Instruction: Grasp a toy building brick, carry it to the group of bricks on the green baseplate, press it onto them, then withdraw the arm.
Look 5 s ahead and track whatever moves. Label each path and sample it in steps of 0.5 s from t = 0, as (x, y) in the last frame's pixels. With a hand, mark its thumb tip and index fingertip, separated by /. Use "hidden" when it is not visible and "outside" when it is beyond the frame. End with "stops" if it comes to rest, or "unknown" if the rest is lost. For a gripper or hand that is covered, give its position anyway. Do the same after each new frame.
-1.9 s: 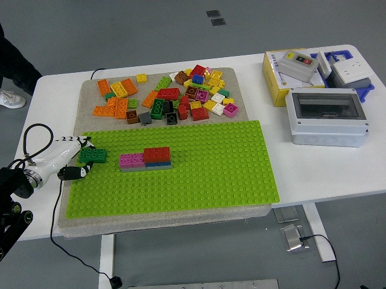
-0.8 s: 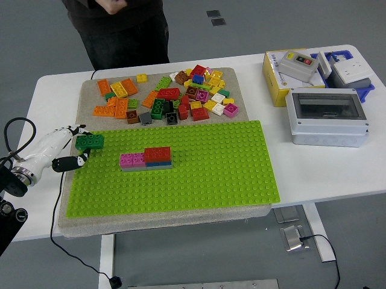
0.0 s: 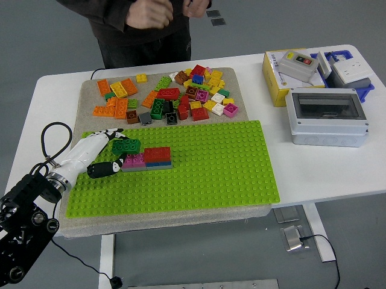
dark green long brick: (126, 146) (127, 154) (132, 154) stops
small black brick: (168, 107) (168, 107) (172, 96) (136, 92) (101, 122) stops
white and black robot hand: (125, 155)/(129, 139) (127, 161)/(129, 146) (131, 161)/(133, 146) (133, 161)/(135, 146) (132, 162)/(133, 147) (133, 163)/(134, 148) (134, 163)/(134, 148) (133, 164)/(133, 149) (132, 165)/(131, 149) (134, 169)/(134, 149) (132, 162)/(133, 143)
human hand on the left: (171, 10)/(169, 21) (170, 99)/(168, 111) (171, 88)/(172, 101) (139, 82)/(133, 96) (106, 113)/(100, 128) (107, 114)/(101, 130) stops
human hand on the right: (185, 10)/(189, 15) (201, 13)/(205, 20) (215, 25)/(216, 30) (205, 28)/(207, 33) (175, 26)/(177, 29) (174, 27)/(175, 30) (177, 25)/(178, 28) stops

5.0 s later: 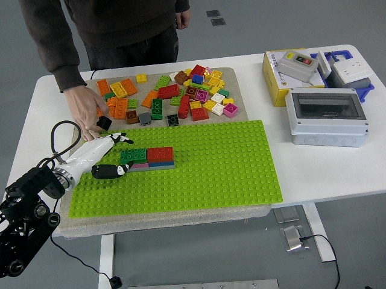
small black brick: (104, 123) hidden hidden hidden hidden hidden hidden (94, 154) (94, 154) (94, 154) hidden
white and black robot hand: (132, 162)/(133, 143) (133, 157)/(131, 130) (142, 158)/(139, 146) (147, 160)/(143, 152) (150, 161)/(147, 153) (151, 161)/(147, 154) (142, 145)/(139, 139) (134, 137)/(130, 133) (127, 140)/(124, 137) (118, 142)/(115, 139) (112, 138)/(108, 135)
human hand on the left: (108, 114)/(103, 131) (95, 128)/(79, 140) (95, 138)/(83, 148) (109, 124)/(100, 139) (110, 121)/(105, 138) (110, 122)/(105, 138) (103, 104)/(93, 119) (31, 32)/(31, 40) outside outside outside
human hand on the right: (178, 25)/(179, 28) (177, 24)/(179, 27) (175, 22)/(177, 25) (175, 23)/(177, 26) (178, 26)/(180, 29) (180, 29)/(182, 32) (178, 31)/(180, 34) (144, 44)/(150, 50) outside outside outside

